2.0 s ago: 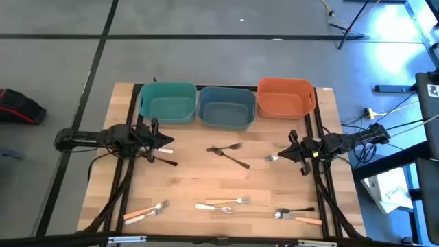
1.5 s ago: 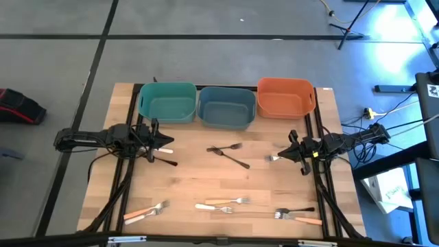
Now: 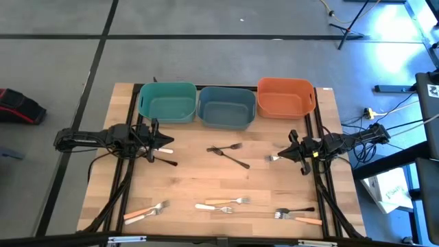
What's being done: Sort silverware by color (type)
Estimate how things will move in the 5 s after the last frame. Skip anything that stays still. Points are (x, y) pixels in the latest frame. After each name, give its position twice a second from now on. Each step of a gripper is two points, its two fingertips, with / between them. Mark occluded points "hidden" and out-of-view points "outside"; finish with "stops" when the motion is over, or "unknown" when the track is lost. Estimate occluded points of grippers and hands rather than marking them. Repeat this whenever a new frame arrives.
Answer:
black fork: (225, 148) (225, 148) (225, 148) (225, 148) (225, 148) (225, 148) (225, 148) (225, 148) (225, 148) (226, 144) (227, 133)
robot's left gripper: (174, 140)/(174, 140) (173, 136)/(173, 137) (168, 124)/(168, 125) (171, 128)/(171, 128) (176, 131)/(176, 131) (176, 136)/(176, 136) stops
robot's right gripper: (278, 155)/(278, 155) (277, 146)/(277, 146) (271, 138)/(271, 138) (254, 130)/(254, 130) (233, 133)/(233, 133) (223, 143)/(225, 135) (224, 151)/(224, 144) (224, 149)/(224, 145) (224, 150)/(224, 148) (225, 146)/(225, 145) (224, 138)/(224, 138)

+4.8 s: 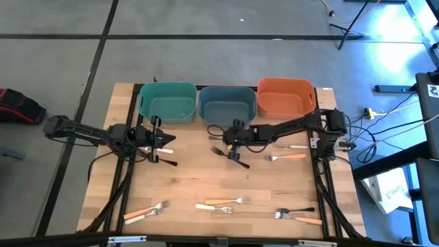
black fork: (226, 139) (228, 124) (227, 115) (227, 105) (227, 107) (228, 111) (228, 118) stops
robot's right gripper: (225, 141)/(225, 141) (225, 129)/(225, 129) (227, 109)/(227, 109) (226, 106)/(226, 106) (226, 113)/(226, 112) (228, 112)/(228, 112) (229, 112)/(229, 112) (228, 114)/(229, 110) (223, 119)/(225, 114) (226, 138)/(226, 132) (227, 153)/(228, 147)

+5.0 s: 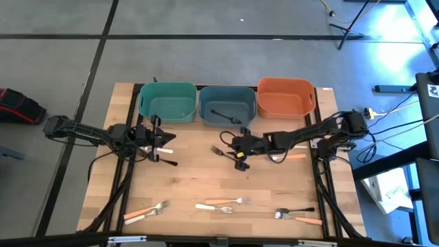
black fork: (230, 157) (230, 157) (230, 156) (229, 155) (229, 155) (229, 155) (229, 153) (228, 148) (229, 128) (229, 106) (228, 107)
robot's right gripper: (227, 153)/(228, 147) (226, 160)/(227, 155) (226, 160)/(227, 155) (226, 158)/(227, 153) (226, 157)/(227, 153) (226, 155)/(227, 155) (227, 152)/(227, 152) (226, 148)/(226, 148) (222, 130)/(222, 130) (227, 101)/(227, 101) (225, 106)/(226, 105)

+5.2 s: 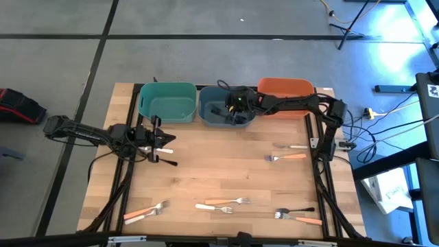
robot's left gripper: (176, 137)/(176, 138) (176, 137)/(176, 138) (188, 146)/(188, 146) (194, 146)/(194, 146) (183, 136)/(184, 144) (172, 141)/(174, 150) (162, 147)/(163, 153) (162, 148)/(163, 154) (162, 151)/(162, 152) (168, 147)/(168, 149) (173, 148)/(173, 149)
robot's right gripper: (225, 107)/(226, 105) (225, 114)/(226, 109) (231, 158)/(230, 152) (232, 171)/(230, 164) (232, 170)/(230, 164) (231, 167)/(230, 161) (231, 167)/(230, 160) (231, 167)/(230, 161) (231, 167)/(230, 161) (236, 172)/(234, 166) (248, 171)/(248, 164)

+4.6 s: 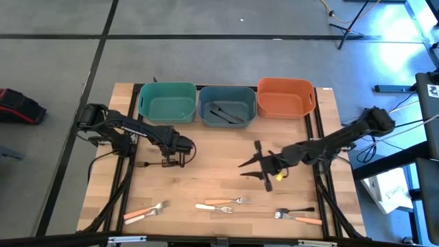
white-handled fork: hidden hidden hidden (191, 155) (191, 155) (192, 155) (192, 154) (193, 154) (193, 151) (190, 134) (181, 111)
robot's left gripper: (170, 148)/(170, 149) (174, 148)/(174, 148) (177, 145)/(177, 146) (186, 149)/(186, 151) (190, 148)/(190, 155) (189, 149)/(188, 154) (190, 152)/(189, 156) (189, 155)/(189, 155) (190, 152)/(190, 152) (185, 136)/(185, 136) (175, 108)/(175, 108)
robot's right gripper: (240, 174)/(239, 167) (248, 170)/(247, 164) stops

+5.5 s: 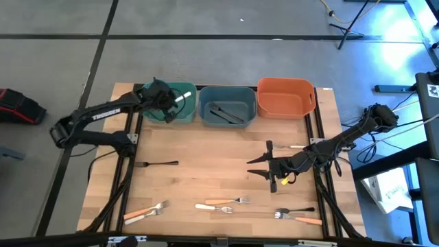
white-handled fork: (176, 100) (176, 108) stops
orange-handled fork: (228, 201) (228, 201) (228, 201) (228, 201) (228, 201) (228, 201) (228, 201) (227, 202) (226, 201) (226, 199) (230, 180)
robot's left gripper: (173, 103)/(173, 104) (172, 109)/(172, 110) (168, 102)/(170, 106) (183, 113)/(185, 118) (197, 146)/(197, 151) (203, 170)/(202, 175) (198, 169)/(197, 174) (197, 173)/(196, 178) stops
robot's right gripper: (247, 171)/(247, 164) (243, 167)/(242, 160) (243, 167)/(242, 160) (243, 167)/(242, 160) (243, 167)/(242, 160) (236, 177)/(235, 171) (227, 198)/(225, 192) (229, 205)/(227, 200) (229, 200)/(228, 196) (228, 196)/(228, 195) (233, 180)/(233, 180)

